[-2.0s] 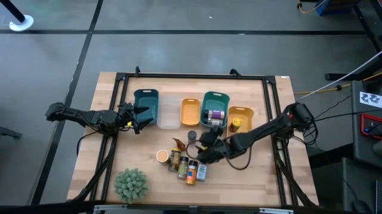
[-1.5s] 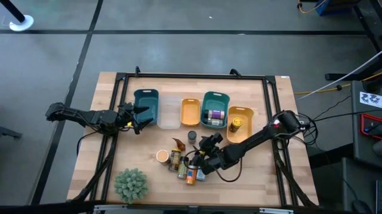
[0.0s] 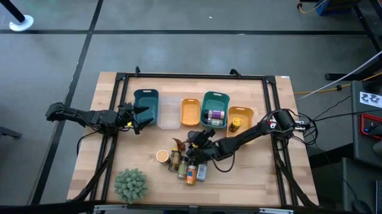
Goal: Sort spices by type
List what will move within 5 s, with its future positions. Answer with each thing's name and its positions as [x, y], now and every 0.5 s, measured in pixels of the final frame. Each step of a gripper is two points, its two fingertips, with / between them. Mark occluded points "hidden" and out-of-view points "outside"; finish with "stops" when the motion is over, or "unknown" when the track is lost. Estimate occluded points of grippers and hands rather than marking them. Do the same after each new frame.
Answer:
red spice jar with black cap: [192, 137] [192, 137] hidden hidden hidden hidden hidden hidden [214, 103] stops
robot's right gripper: [187, 139]/[194, 132] [189, 141]/[193, 135] [198, 128]/[201, 120] [210, 109]/[212, 101] [214, 109]/[215, 102] [213, 110]/[214, 102] [214, 112]/[216, 101] [207, 117]/[210, 106] [203, 143]/[211, 134] [198, 159]/[209, 154] [199, 164]/[210, 164]

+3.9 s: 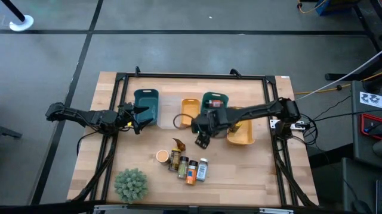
white-capped spice bottle: [202, 169] [202, 169] [202, 169] [202, 169] hidden [204, 160] [199, 137] [190, 112] [174, 108] [167, 106] [166, 108]
robot's left gripper: [149, 108]/[153, 119] [149, 108]/[153, 119] [149, 108]/[153, 119] [149, 108]/[153, 119] [149, 108]/[153, 119] [149, 108]/[153, 119] [149, 108]/[153, 119] [149, 109]/[153, 119] [149, 108]/[153, 119] [149, 108]/[153, 118] [139, 97]/[148, 104]
robot's right gripper: [203, 139]/[209, 129] [200, 157]/[210, 151] [198, 164]/[209, 163] [198, 167]/[209, 167] [202, 168]/[209, 167] [203, 162]/[210, 161] [196, 136]/[203, 132] [186, 109]/[193, 104] [169, 106]/[174, 99] [161, 106]/[164, 99] [160, 110]/[162, 103]

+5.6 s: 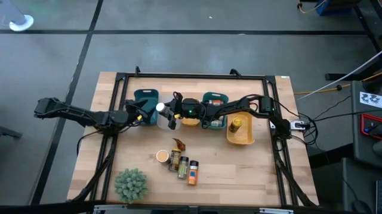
robot's left gripper: [148, 101]/[156, 107] [153, 104]/[162, 111] [154, 106]/[162, 114] [154, 106]/[162, 114] [154, 106]/[162, 114] [157, 108]/[163, 117] [159, 113]/[161, 125] [158, 131]/[154, 145] [161, 142]/[155, 158] [166, 148]/[162, 164] [165, 149]/[162, 164]
robot's right gripper: [159, 112]/[162, 105] [162, 114]/[164, 107] [164, 115]/[166, 108] [165, 116]/[167, 109] [166, 116]/[169, 107] [165, 116]/[168, 106] [163, 113]/[166, 102] [163, 108]/[166, 98] [170, 110]/[173, 98] [186, 116]/[189, 103] [194, 122]/[198, 110]

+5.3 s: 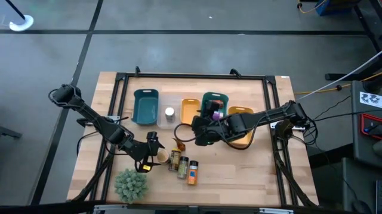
spice jar with tan lid: [163, 158] [163, 158] [163, 158] [163, 158] [163, 157] [159, 146] [153, 126] [143, 105] [142, 103] [145, 106] hidden
robot's left gripper: [165, 149]/[161, 164] [165, 149]/[162, 164] [166, 150]/[164, 165] [167, 150]/[165, 165] [167, 151]/[165, 164] [166, 150]/[165, 161] [154, 120]/[156, 131] [141, 97]/[146, 106] [139, 98]/[147, 104] [142, 103]/[151, 108] [146, 105]/[154, 111]
robot's right gripper: [194, 123]/[198, 111] [194, 123]/[198, 111] [194, 123]/[198, 111] [194, 123]/[198, 111] [196, 123]/[200, 110] [206, 116]/[212, 104] [198, 126]/[203, 114] [190, 136]/[194, 125] [183, 143]/[186, 131] stops

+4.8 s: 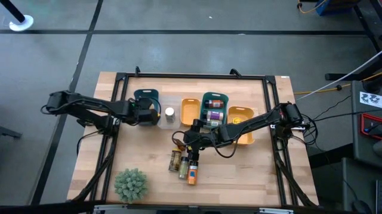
robot's right gripper: [183, 145]/[185, 133] [183, 145]/[185, 133] [183, 145]/[185, 133] [184, 146]/[185, 134] [183, 149]/[185, 137] [183, 151]/[184, 139] [178, 150]/[180, 139] [179, 140]/[179, 140] [176, 133]/[176, 133] [181, 121]/[181, 121] [187, 107]/[187, 107]

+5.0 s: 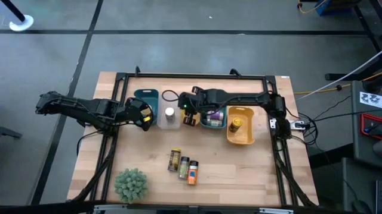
orange spice bottle with black cap: [193, 173] [193, 173] [193, 173] [193, 173] [193, 173] [193, 173] [193, 173] [193, 173] [193, 173] [198, 173] [201, 173]
robot's left gripper: [148, 108]/[155, 116] [148, 108]/[155, 116] [149, 107]/[155, 117] [149, 111]/[155, 120] [150, 117]/[155, 127] stops
robot's right gripper: [187, 107]/[187, 107] [188, 108]/[189, 105] [184, 120]/[188, 115] [192, 156]/[197, 152] [195, 170]/[200, 166] [194, 167]/[201, 163] [188, 168]/[199, 164] [188, 173]/[200, 169] [189, 171]/[200, 167] [192, 173]/[203, 169] [195, 173]/[202, 169]

